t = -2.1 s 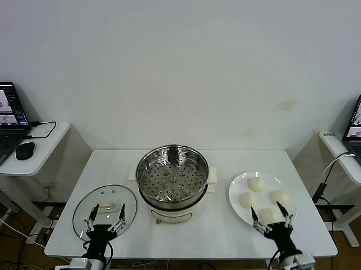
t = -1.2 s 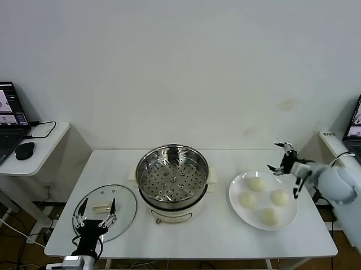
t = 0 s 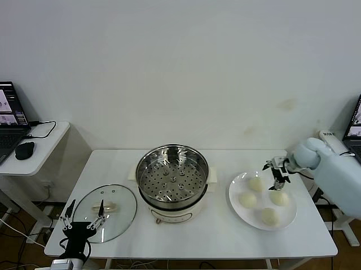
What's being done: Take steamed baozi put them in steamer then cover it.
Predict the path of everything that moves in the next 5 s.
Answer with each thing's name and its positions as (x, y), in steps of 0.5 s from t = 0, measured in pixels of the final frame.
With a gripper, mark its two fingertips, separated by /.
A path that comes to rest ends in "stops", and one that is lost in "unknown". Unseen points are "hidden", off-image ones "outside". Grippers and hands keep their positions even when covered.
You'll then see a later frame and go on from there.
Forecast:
white baozi: (257, 184) (257, 184) (256, 184) (256, 183) (260, 173) (239, 140) (193, 142) (177, 155) (174, 162) stops
left gripper: (75, 199)/(103, 199) (72, 199)/(100, 199) (71, 199)/(99, 199) (70, 200)/(99, 199) (71, 198)/(99, 197) (68, 195)/(96, 195) (63, 194)/(92, 193) (62, 194)/(91, 192) (63, 194)/(92, 192) (63, 192)/(93, 190) (65, 189)/(95, 189)
right gripper: (269, 189)/(262, 170) (262, 191)/(256, 172) (260, 191)/(255, 174) (258, 190)/(254, 176) (261, 179)/(257, 167) (242, 146)/(237, 132) (199, 148)/(189, 135) (184, 158)/(170, 147) (183, 165)/(165, 153) (192, 161)/(170, 146) (215, 159)/(198, 143)

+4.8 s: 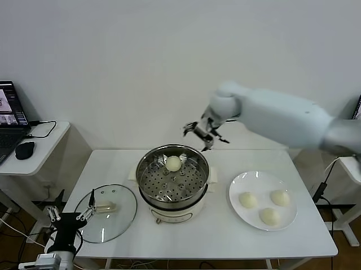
white baozi: (248, 200) (248, 200) (248, 200) (248, 200) (248, 200) (250, 195) (249, 171) (210, 154) (171, 158) (152, 172) (152, 174)
left gripper: (64, 189)/(94, 188) (67, 189)/(96, 189) (70, 190)/(99, 190) (70, 192)/(99, 192) (71, 193)/(99, 193) (70, 192)/(99, 192) (71, 190)/(100, 190) (67, 188)/(96, 188) (63, 187)/(92, 186) stops
right gripper: (202, 151)/(183, 136) (234, 172)/(220, 154) (259, 193)/(250, 172) (255, 205)/(247, 185) (250, 207)/(244, 189) (251, 203)/(246, 187) (251, 179)/(246, 163) (212, 162)/(207, 145) (173, 167)/(169, 150) (154, 181)/(151, 164) (162, 175)/(156, 156)

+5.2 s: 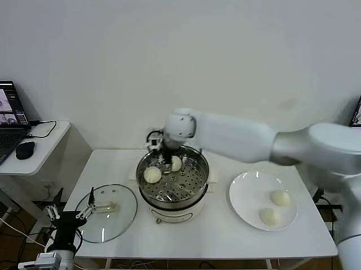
white baozi: (270, 217) (270, 217) (270, 217) (270, 217) (270, 217) (270, 215) (269, 194) (243, 161) (200, 158) (177, 175) (169, 188)
left gripper: (63, 187)/(93, 186) (68, 188)/(98, 188) (73, 189)/(102, 190) (75, 191)/(104, 192) (74, 192)/(103, 192) (73, 192)/(103, 192) (74, 189)/(103, 190) (71, 188)/(101, 188) (65, 188)/(95, 187) (61, 188)/(91, 187) (59, 189)/(90, 187)
right gripper: (165, 173)/(157, 153) (225, 182)/(217, 161) (268, 199)/(259, 177) (281, 224)/(271, 202) (276, 227)/(267, 206) (273, 223)/(266, 206) (271, 203)/(266, 186) (246, 169)/(241, 153) (206, 165)/(196, 150) (185, 180)/(171, 167) (179, 190)/(161, 178)

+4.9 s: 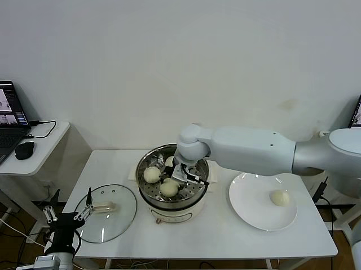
white baozi: (280, 197) (280, 197) (280, 197) (280, 197) (280, 197) (280, 197) (280, 197) (281, 195) (274, 172) (234, 152) (198, 158)
left gripper: (59, 189)/(90, 187) (58, 187)/(90, 186) (63, 184)/(93, 184) (66, 185)/(96, 186) (70, 186)/(100, 187) (68, 187)/(99, 188) (68, 188)/(99, 189) (68, 187)/(99, 188) (71, 186)/(101, 187) stops
right gripper: (178, 191)/(162, 180) (181, 186)/(159, 170) (222, 166)/(205, 147) (257, 186)/(245, 165) (292, 206)/(284, 184) (289, 207)/(283, 186) (283, 206)/(279, 189) (284, 203)/(281, 188) (277, 180)/(274, 165) (236, 160)/(234, 144) (202, 165)/(199, 149)

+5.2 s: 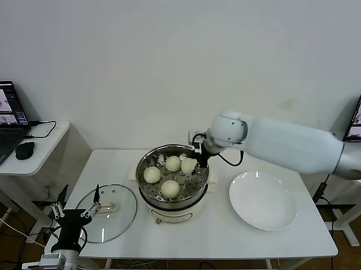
white baozi: (189, 166) (190, 173) stops
glass lid with cream handle: (105, 214) (105, 214) (105, 214) (105, 214) (105, 214) (105, 214) (105, 214) (105, 214) (105, 212) (106, 211) (101, 204)
left gripper: (68, 184)/(98, 184) (68, 185)/(98, 184) (68, 185)/(98, 185) (68, 187)/(98, 187) (72, 191)/(97, 197) (77, 195)/(97, 205) (88, 194)/(99, 206) (98, 194)/(101, 208) (100, 193)/(101, 204) (102, 192)/(101, 201) (98, 183)/(96, 191)
right gripper: (194, 174)/(190, 157) (196, 180)/(191, 164) (199, 172)/(196, 150) (207, 166)/(208, 141) (231, 173)/(246, 159) (253, 181)/(279, 176) (266, 196)/(292, 194) (278, 210)/(305, 211) (275, 213)/(302, 214) (272, 215)/(299, 216) (270, 216)/(296, 216)

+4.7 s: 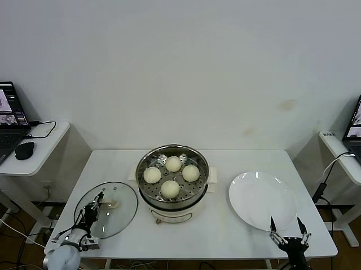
glass lid with cream handle: (106, 210) (98, 199) (91, 188) (83, 176) (125, 171) (153, 168) (163, 170) (172, 171) stops
left gripper: (103, 191)/(101, 199) (94, 178)/(92, 186) (86, 165)/(83, 174) (77, 151)/(74, 161) (122, 145)/(119, 155) (152, 143)/(150, 152) (161, 146)/(159, 154) (170, 148)/(168, 157) (170, 149)/(168, 158) (170, 150)/(168, 158) (171, 150)/(169, 161)
right gripper: (271, 216)/(297, 217) (269, 215)/(295, 215) (266, 215)/(292, 214) (263, 214)/(290, 213) (260, 215)/(286, 212) (257, 215)/(283, 212) (256, 216)/(281, 213) (254, 216)/(280, 213) (253, 216)/(279, 213) stops

